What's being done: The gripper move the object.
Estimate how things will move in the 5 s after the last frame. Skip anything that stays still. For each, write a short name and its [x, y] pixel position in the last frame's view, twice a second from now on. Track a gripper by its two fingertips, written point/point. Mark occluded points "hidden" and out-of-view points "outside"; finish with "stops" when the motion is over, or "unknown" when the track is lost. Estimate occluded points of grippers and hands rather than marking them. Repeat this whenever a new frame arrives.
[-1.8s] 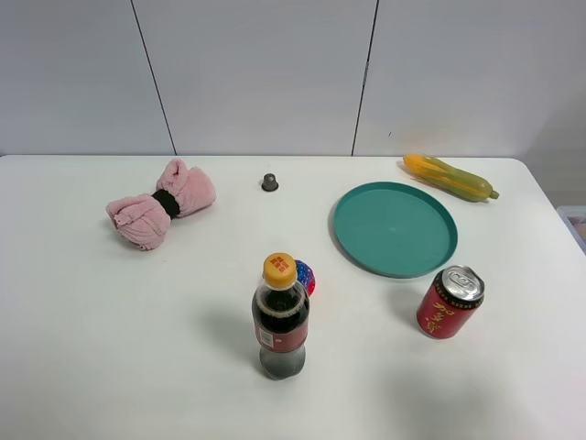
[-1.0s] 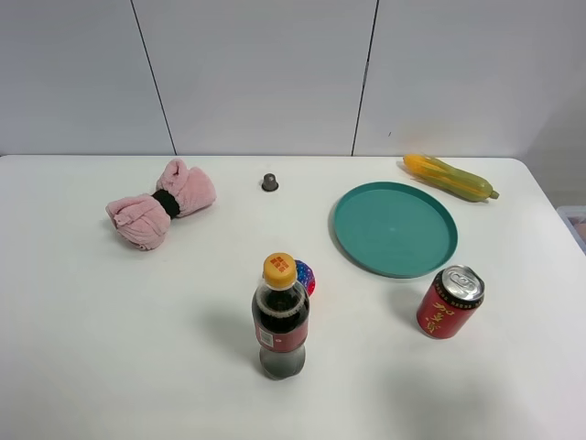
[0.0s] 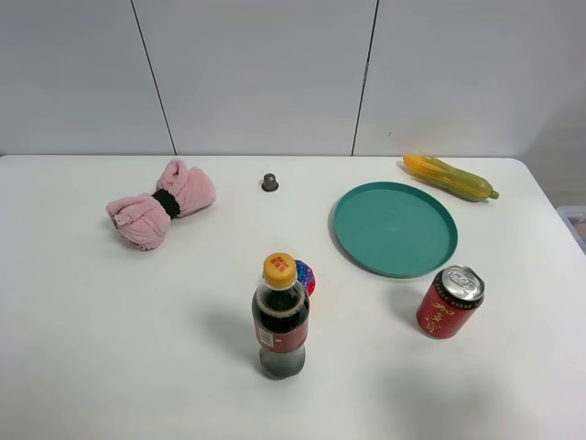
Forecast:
rolled pink towel with black band: [162, 204] [162, 204] [162, 204] [162, 204] [162, 204] [161, 204] [158, 203] [158, 183] [200, 127] [296, 101] [352, 128]
black robot gripper: outside outside [99, 172]/[62, 170] [137, 198]/[107, 194] [166, 215]/[139, 205] [180, 223]/[152, 206] [182, 227]/[157, 207] [178, 206]/[157, 187] [216, 158]/[194, 137] [308, 139]/[286, 116] [365, 163]/[344, 141]

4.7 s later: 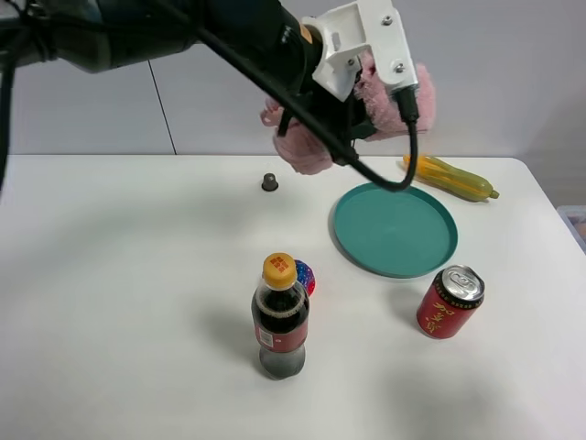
rolled pink towel with black band: [346, 114] [356, 140] [366, 167] [377, 188] [388, 202] [393, 218] [395, 226] stops
black robot gripper: [357, 151]/[336, 128] [371, 173]/[350, 151] [384, 194]/[363, 174] [395, 214]/[375, 194] [403, 233]/[384, 211] [405, 244]/[386, 222] [405, 245]/[382, 222] [325, 170]/[302, 152] [232, 100]/[212, 89] [114, 94]/[93, 83] [44, 90]/[22, 79]

